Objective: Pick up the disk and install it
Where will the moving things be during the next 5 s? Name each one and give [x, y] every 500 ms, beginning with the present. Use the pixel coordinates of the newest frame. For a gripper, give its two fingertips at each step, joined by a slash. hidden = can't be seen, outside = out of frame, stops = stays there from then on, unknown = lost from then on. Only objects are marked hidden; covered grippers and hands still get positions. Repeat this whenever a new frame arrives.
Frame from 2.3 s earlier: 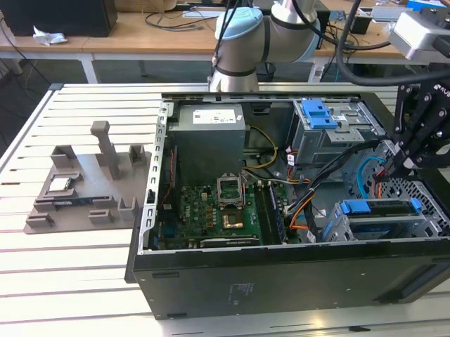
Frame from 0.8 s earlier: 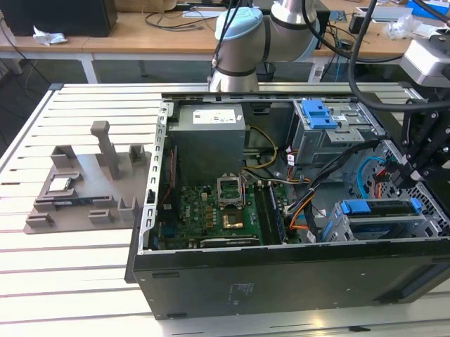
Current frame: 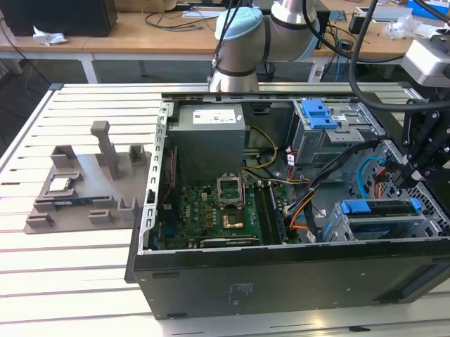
black two-finger gripper: [392, 180]/[397, 187] [393, 179]/[399, 189] [391, 172]/[400, 187] [388, 157]/[399, 177] [385, 153]/[398, 175] [385, 157]/[396, 176] [386, 164]/[391, 173] stops

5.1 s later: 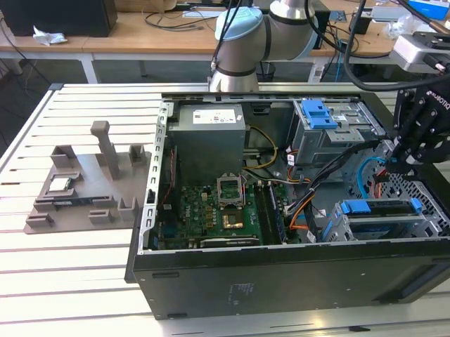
SATA power connector with red wires: [380, 180] [382, 181] [383, 182] [384, 184] [384, 188] [384, 192] stops
black two-finger gripper: [387, 166]/[389, 172] [389, 170]/[391, 176] [392, 174]/[394, 180] [393, 180]/[395, 185] [391, 190]/[393, 194] [390, 198]/[392, 203] [388, 198]/[390, 203] [387, 198]/[389, 203] [386, 199]/[388, 204] [386, 198]/[389, 205] [388, 191]/[393, 200]

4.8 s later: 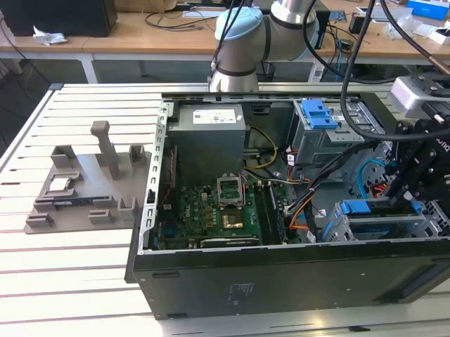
black two-finger gripper: [385, 196]/[390, 206] [391, 184]/[396, 193] [396, 174]/[401, 183] [399, 169]/[404, 177] [402, 164]/[407, 172] [404, 159]/[410, 167] [406, 155]/[411, 164] [391, 157]/[396, 166] [384, 161]/[389, 171] [380, 166]/[385, 176] [381, 172]/[385, 180]

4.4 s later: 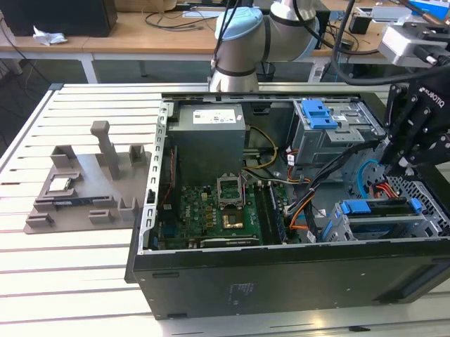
blue SATA data cable: [375, 176] [374, 177] [373, 179] [372, 181] [371, 182] stops
black two-finger gripper: [380, 165]/[385, 175] [381, 171]/[385, 180] [381, 177]/[384, 184] [381, 183]/[384, 189] [381, 188]/[383, 194] [381, 192]/[383, 197] [380, 195]/[382, 200] [379, 197]/[381, 202] stops

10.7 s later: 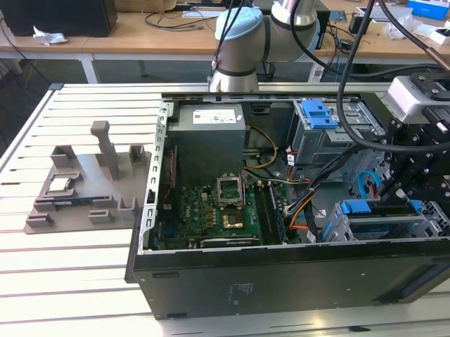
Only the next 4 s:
black two-finger gripper: [379, 200]/[381, 205] [378, 200]/[381, 205] [377, 201]/[380, 206] [377, 201]/[380, 207] [376, 199]/[381, 208] [381, 190]/[386, 199] [386, 179]/[391, 187] [392, 168]/[397, 176] [397, 159]/[401, 167]

